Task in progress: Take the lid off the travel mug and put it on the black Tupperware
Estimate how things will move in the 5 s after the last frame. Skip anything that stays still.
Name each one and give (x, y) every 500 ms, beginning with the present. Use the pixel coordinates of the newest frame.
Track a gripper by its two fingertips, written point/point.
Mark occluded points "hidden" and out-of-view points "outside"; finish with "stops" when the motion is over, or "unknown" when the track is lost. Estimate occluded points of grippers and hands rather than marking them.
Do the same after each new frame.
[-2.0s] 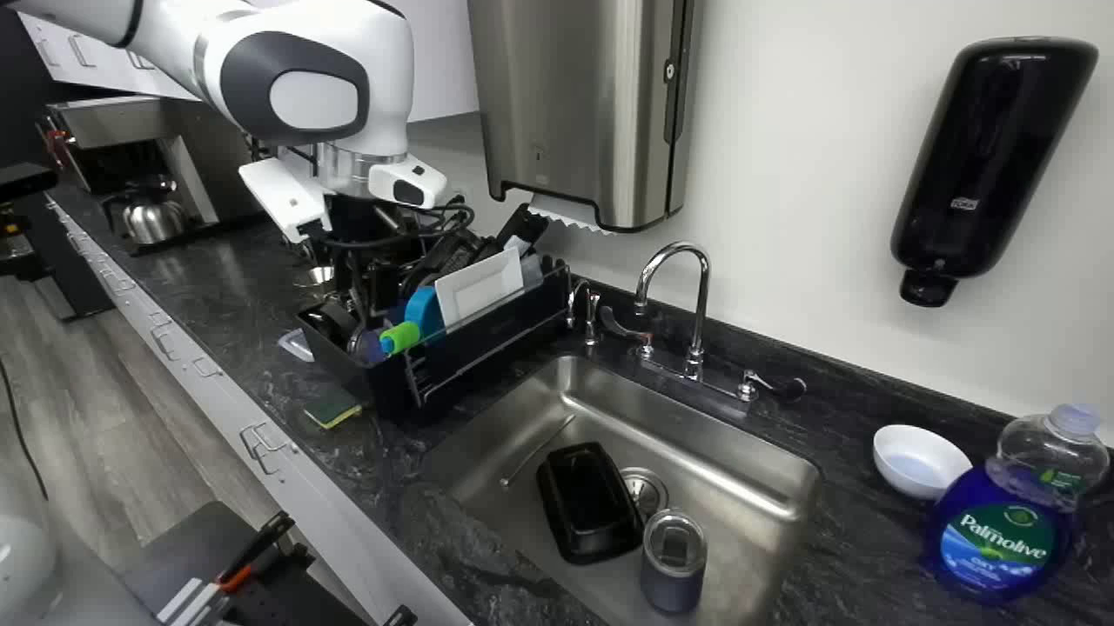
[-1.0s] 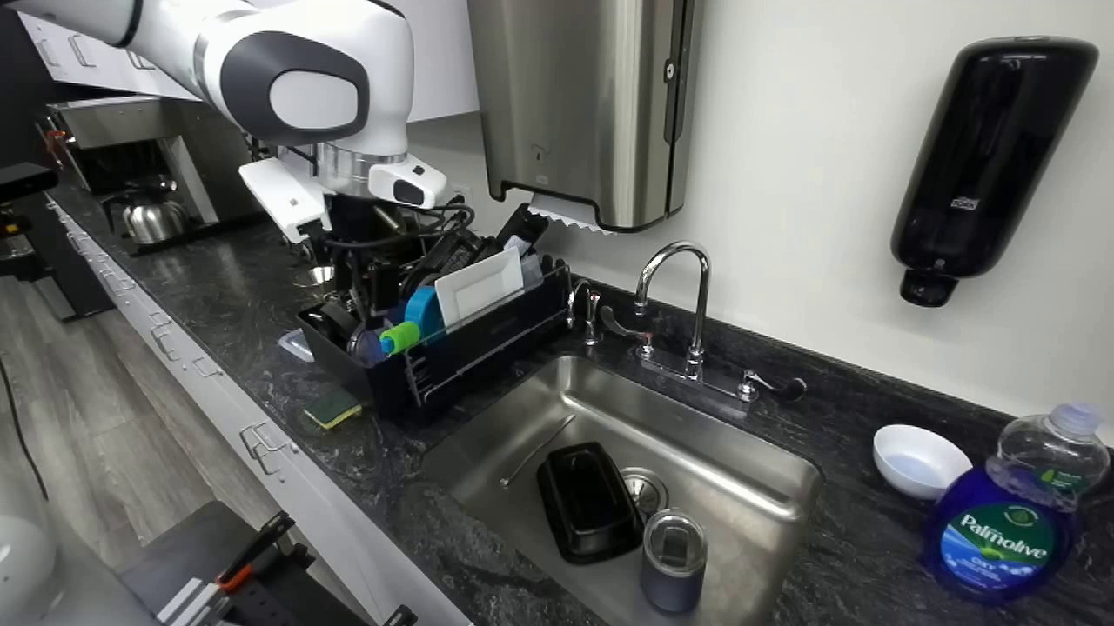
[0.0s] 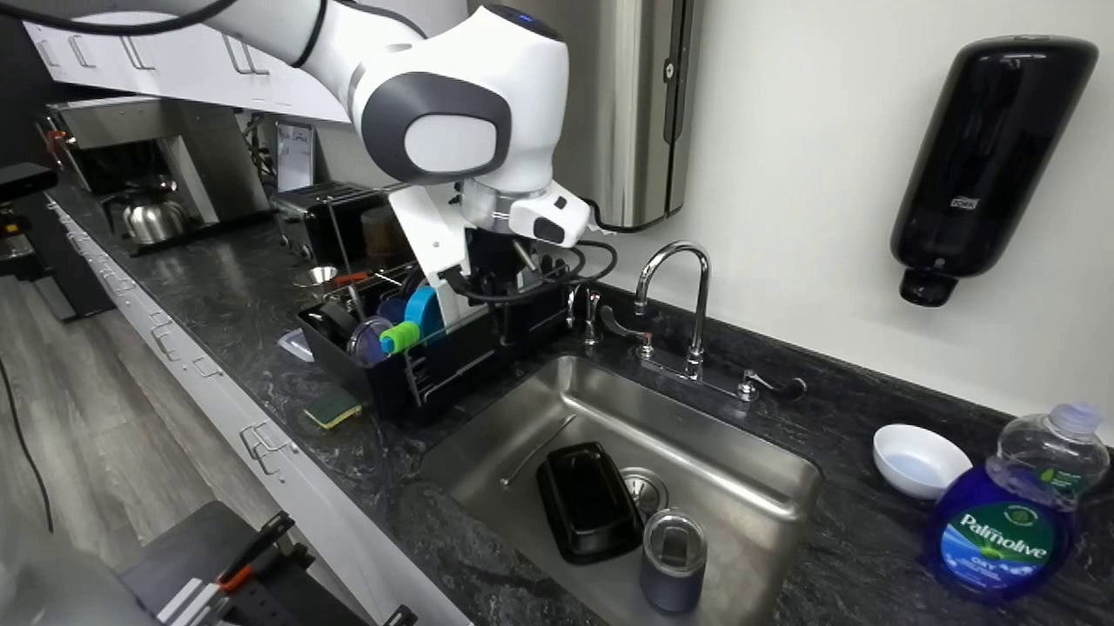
gripper: (506, 351)/(479, 307) (568, 383)/(534, 342) (568, 381)/(534, 340) (569, 375)/(535, 338) (619, 392)/(580, 360) (676, 415)/(630, 383) (709, 457)/(655, 419) (707, 453)/(653, 416) (714, 447)/(659, 413) (750, 470)/(683, 449) (752, 501)/(685, 493)

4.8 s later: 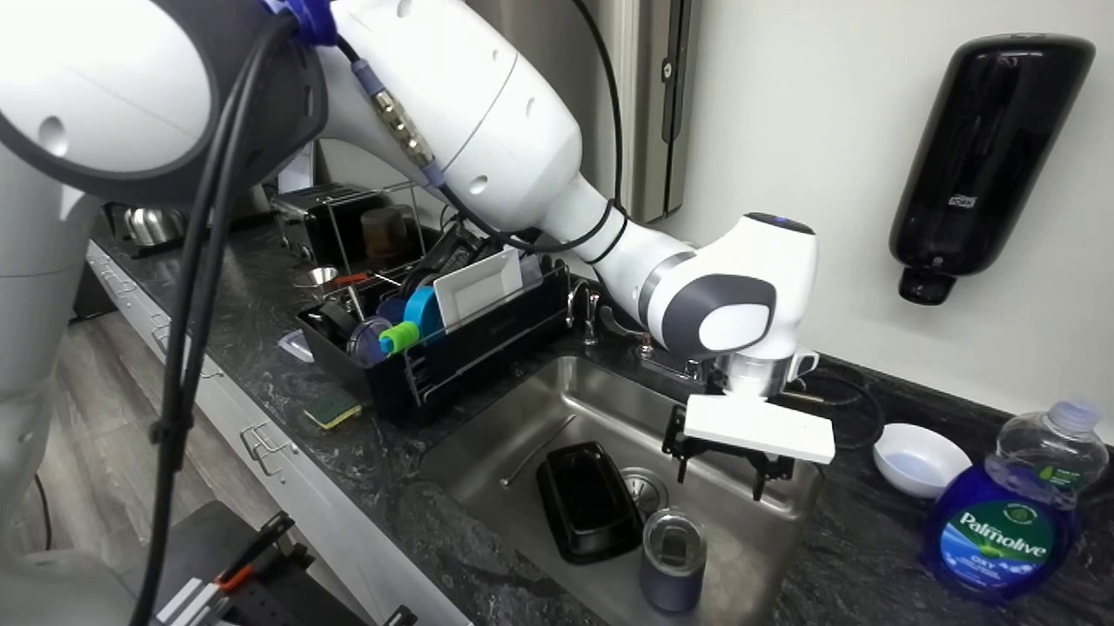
gripper: (755, 492)/(686, 479) (749, 513)/(686, 511) (749, 542)/(690, 541) (735, 521)/(680, 515) (718, 521)/(666, 513) (704, 520)/(653, 510) (702, 519)/(651, 506) (716, 516)/(664, 506) (709, 533)/(657, 521) (700, 528)/(648, 516) (687, 519)/(635, 507)

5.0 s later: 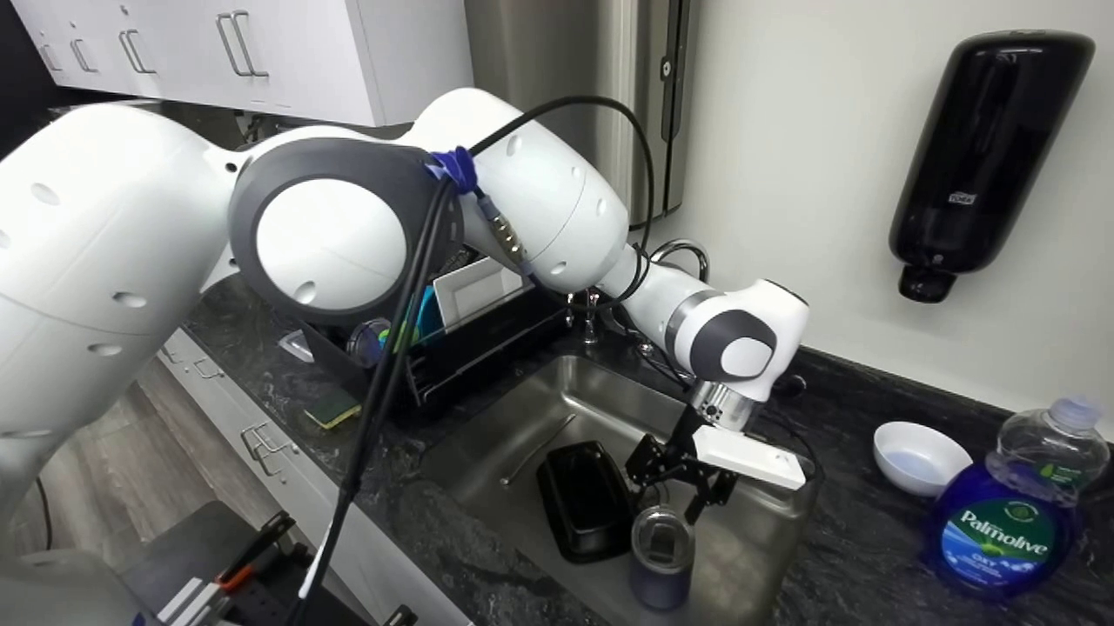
clear round mug lid: (661, 539) (659, 539) (654, 540) (646, 539) (640, 528) (656, 509) (665, 497) (678, 493) (698, 490) (712, 486) (699, 465)
dark blue travel mug: (661, 560) (659, 560) (654, 561) (646, 561) (637, 553) (644, 544) stops
gripper: (687, 519)/(635, 507) (692, 519)/(640, 509) (695, 523)/(642, 515) (678, 529)/(651, 525) (668, 529)/(662, 528) (692, 502)/(686, 501) (694, 499)/(688, 497) (703, 496)/(697, 494) (730, 497)/(723, 494) (744, 499)/(738, 494) (724, 475)/(720, 470)

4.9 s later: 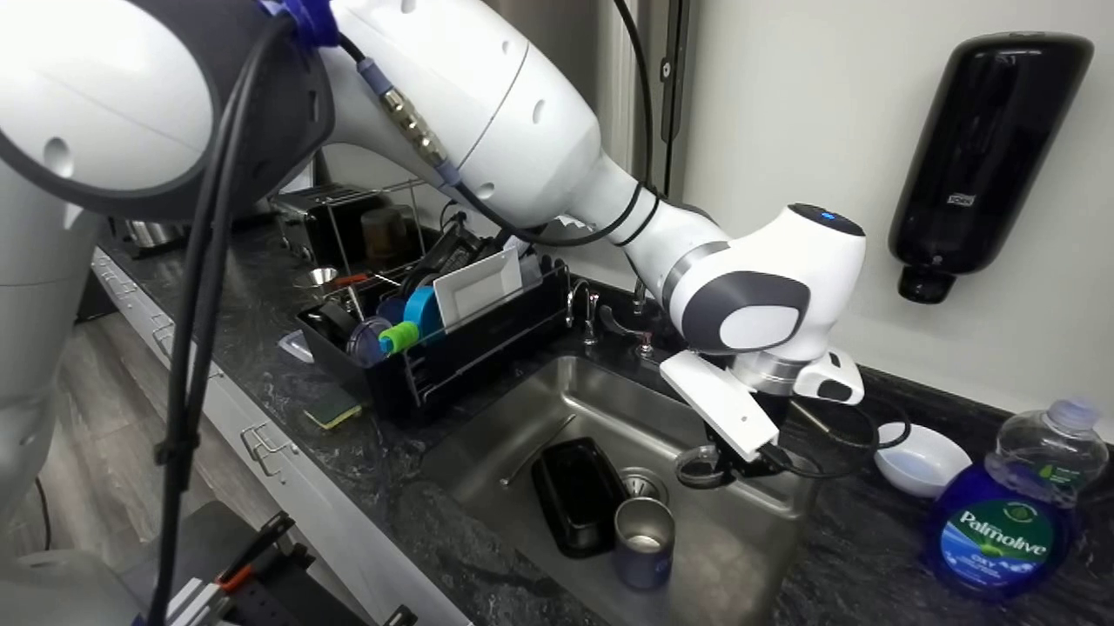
clear round mug lid: (705, 466) (659, 455) (620, 452) (587, 458) (562, 455) (558, 447) (562, 450) (568, 452) (576, 461) stops
gripper: (730, 480)/(725, 475) (678, 456)/(674, 452) (643, 461)/(640, 457) (610, 469)/(606, 465) (580, 462)/(576, 458) (572, 449)/(569, 445) (578, 453)/(574, 449) (586, 453)/(582, 449) (597, 472)/(593, 468) (599, 475)/(594, 469) (608, 480)/(584, 453)

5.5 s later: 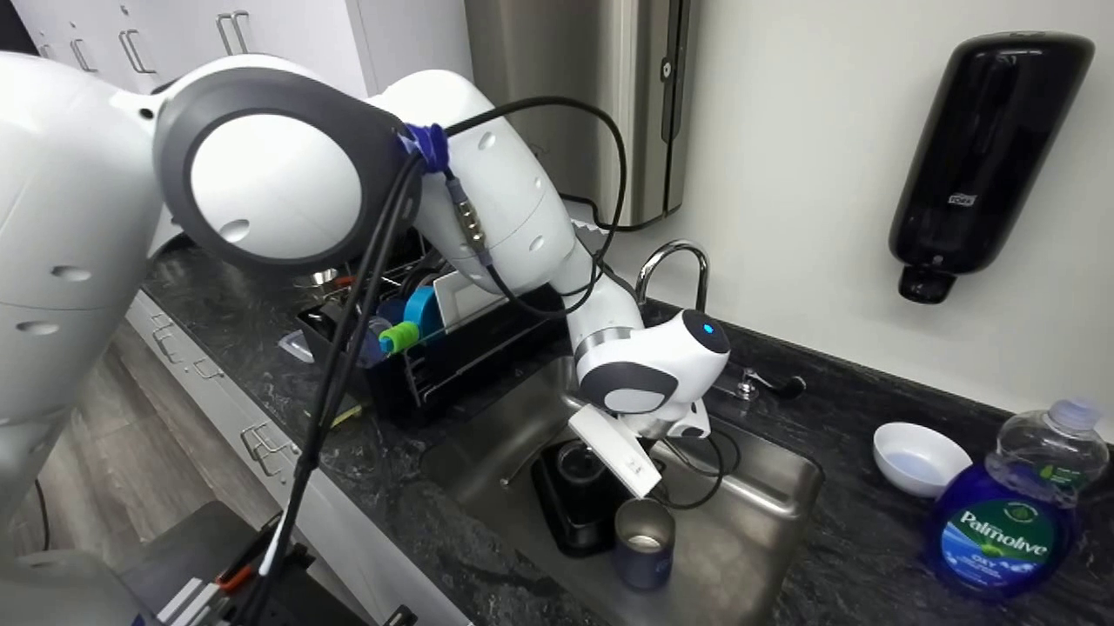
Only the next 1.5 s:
gripper: (623, 488)/(586, 451) (640, 472)/(597, 436) (685, 475)/(631, 438) (702, 463)/(643, 428)

